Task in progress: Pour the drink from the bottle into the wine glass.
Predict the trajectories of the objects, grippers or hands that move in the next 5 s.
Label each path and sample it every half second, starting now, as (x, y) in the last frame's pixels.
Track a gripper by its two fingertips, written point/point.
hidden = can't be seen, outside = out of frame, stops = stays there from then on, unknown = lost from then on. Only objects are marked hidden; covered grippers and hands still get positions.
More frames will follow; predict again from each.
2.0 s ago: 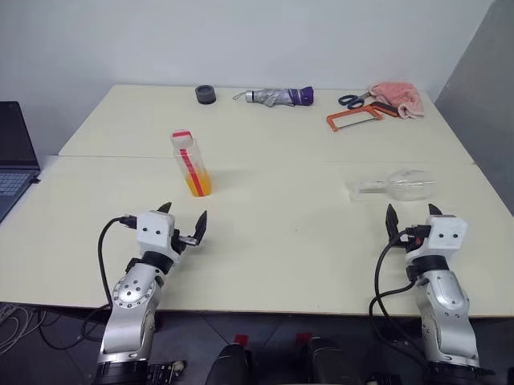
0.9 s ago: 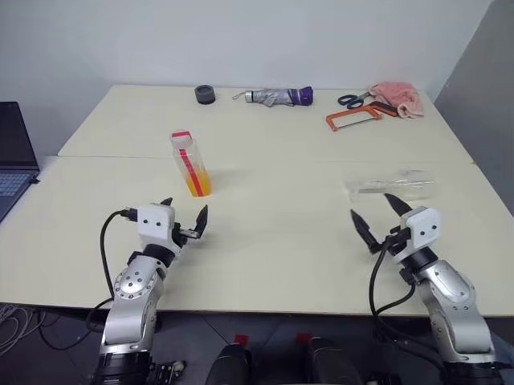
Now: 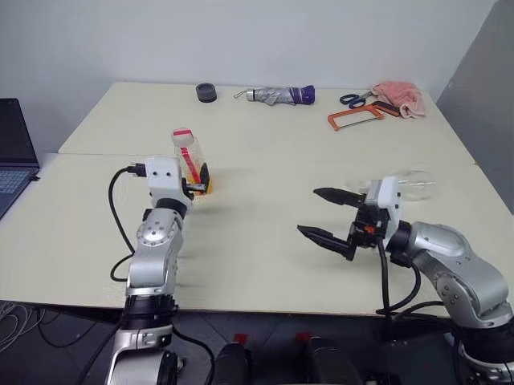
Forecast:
clear juice bottle with red stripe: (192, 164) (192, 164) (192, 164) (194, 164) (211, 170) (273, 194) (284, 202) (291, 208) (291, 213) (293, 204) (296, 201)
bottle cap with red stripe: (182, 137) (182, 137) (182, 137) (185, 136) (206, 141) (271, 167) (285, 178) (294, 185) (295, 190) (296, 176) (299, 175)
left gripper: (169, 159)/(206, 163) (174, 148)/(212, 152) (175, 145)/(212, 148) (178, 143)/(210, 145) (201, 148)/(220, 151) (276, 174)/(290, 184) (294, 188)/(303, 201) (305, 197)/(311, 213) (307, 200)/(311, 217) (309, 188)/(315, 205) (312, 187)/(317, 203)
right gripper: (296, 226)/(313, 191) (289, 226)/(301, 188) (285, 224)/(297, 186) (284, 221)/(295, 184) (287, 215)/(300, 179) (299, 193)/(322, 161) (281, 190)/(307, 162) (275, 190)/(294, 166) (284, 200)/(285, 176) (281, 188)/(304, 156) (275, 176)/(304, 155)

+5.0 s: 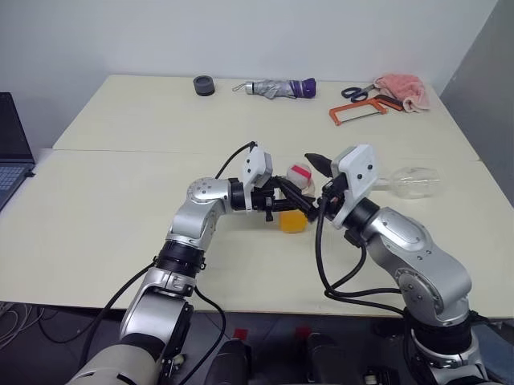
bottle cap with red stripe: (299, 175) (301, 181) (305, 186) (308, 174) (308, 176) (307, 178) (304, 175) (309, 173) (309, 174) (310, 181) (304, 180)
left gripper: (312, 187)/(317, 203) (312, 192)/(318, 209) (314, 196)/(319, 214) (317, 186)/(323, 202) (318, 188)/(323, 204) (317, 189)/(321, 207) (316, 188)/(320, 204) (318, 186)/(324, 202) (318, 186)/(324, 202) (320, 192)/(324, 210) (314, 192)/(318, 209)
right gripper: (275, 176)/(304, 155) (285, 184)/(296, 167) (288, 192)/(299, 170) (284, 171)/(317, 149) (287, 182)/(313, 156) (292, 191)/(311, 162) (295, 187)/(314, 153) (283, 172)/(313, 148) (288, 169)/(307, 157) (289, 188)/(298, 167) (292, 174)/(317, 145)

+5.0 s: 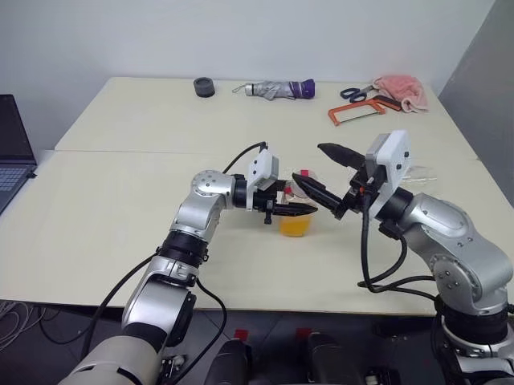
clear juice bottle with red stripe: (299, 205) (298, 205) (298, 205) (297, 204) (296, 203) (296, 203) (296, 203) (296, 203) (296, 203) (295, 203) (288, 196)
bottle cap with red stripe: (304, 180) (304, 180) (303, 180) (302, 179) (301, 178) (301, 178) (301, 178) (301, 178) (302, 175) (323, 170) (392, 213)
left gripper: (314, 192)/(318, 209) (314, 192)/(318, 209) (314, 191)/(318, 209) (313, 190)/(317, 208) (312, 189)/(316, 206) (312, 188)/(316, 206) (312, 188)/(316, 206) (312, 188)/(316, 206) (311, 188)/(316, 206) (310, 188)/(315, 205) (300, 181)/(307, 196)
right gripper: (292, 174)/(317, 145) (290, 180)/(317, 151) (291, 183)/(317, 155) (289, 182)/(315, 155) (286, 181)/(313, 154) (287, 182)/(312, 155) (287, 183)/(311, 158) (287, 185)/(310, 161) (291, 178)/(305, 161) (310, 172)/(326, 155) (376, 211)/(397, 200)

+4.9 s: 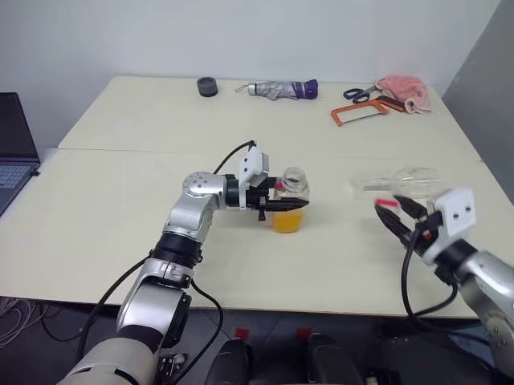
clear juice bottle with red stripe: (291, 201) (275, 176) (220, 152) (169, 154) (156, 154) (155, 154) (160, 154) (155, 156) stops
bottle cap with red stripe: (388, 206) (407, 240) (407, 245) (411, 246) (412, 246) (412, 246) (412, 246) hidden hidden hidden hidden
clear wine glass: (394, 185) (394, 185) (389, 181) (392, 182) (393, 182) (393, 182) (396, 183) (392, 182) (390, 182) (390, 182) (388, 177)
left gripper: (304, 186)/(310, 202) (282, 159)/(293, 171) (219, 135)/(236, 141) (161, 135)/(181, 137) (149, 151)/(182, 155) (149, 170)/(186, 174) (176, 195)/(209, 204) (236, 199)/(251, 226) (258, 207)/(264, 240) (262, 203)/(266, 237) (262, 200)/(267, 235)
right gripper: (375, 205)/(394, 196) (381, 234)/(410, 217) (316, 215)/(343, 189) (239, 200)/(262, 171) (234, 204)/(255, 175) (255, 219)/(276, 191) (294, 230)/(319, 211) (347, 199)/(363, 209) (368, 175)/(379, 195) (373, 166)/(377, 188) (370, 168)/(372, 182)

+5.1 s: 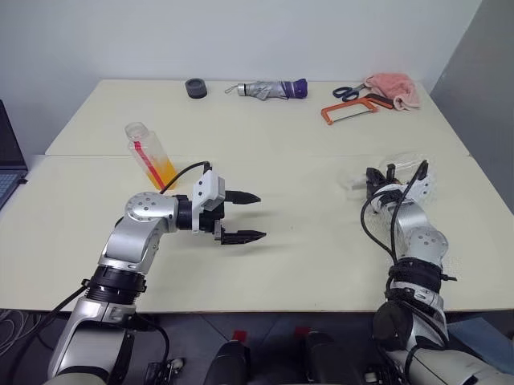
clear juice bottle with red stripe: (153, 156) (153, 156) (144, 159) (148, 157) (145, 158) (145, 158) (145, 158) (151, 157) (157, 155) (159, 155) (164, 151)
clear wine glass: (387, 176) (373, 161) (344, 164) (252, 166) (254, 167) (254, 167) (254, 167) (257, 167) (260, 167) stops
left gripper: (262, 200)/(267, 234) (259, 199)/(265, 233) (240, 197)/(251, 227) (202, 192)/(222, 219) (201, 178)/(222, 206) (201, 170)/(224, 197) (202, 167)/(226, 194) (176, 170)/(205, 188) (151, 174)/(185, 182) (139, 165)/(176, 170) (145, 148)/(180, 154)
right gripper: (369, 169)/(370, 181) (354, 171)/(361, 173) (328, 175)/(336, 176) (247, 180)/(256, 176) (240, 184)/(261, 174) (234, 196)/(260, 178) (255, 211)/(276, 189) (261, 222)/(280, 193) (267, 232)/(283, 197) (267, 233)/(283, 195) (265, 224)/(282, 186)

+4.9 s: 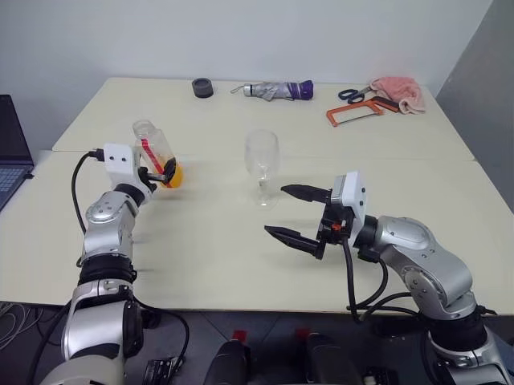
clear juice bottle with red stripe: (159, 155) (185, 135) (210, 116) (228, 110) (227, 107) (227, 102) (227, 97) (226, 92) (225, 89) stops
left gripper: (139, 152)/(175, 157) (170, 132)/(200, 140) (201, 111)/(224, 123) (227, 96)/(231, 122) (230, 95)/(229, 124) (231, 90)/(228, 121) (231, 86)/(227, 117) (231, 81)/(227, 112) (231, 78)/(226, 110) stops
right gripper: (264, 227)/(280, 188) (270, 211)/(290, 175) (275, 195)/(299, 162) (279, 183)/(306, 154) (280, 182)/(308, 154) (281, 186)/(308, 157) (278, 190)/(306, 162) (276, 193)/(304, 167) (274, 195)/(302, 169) stops

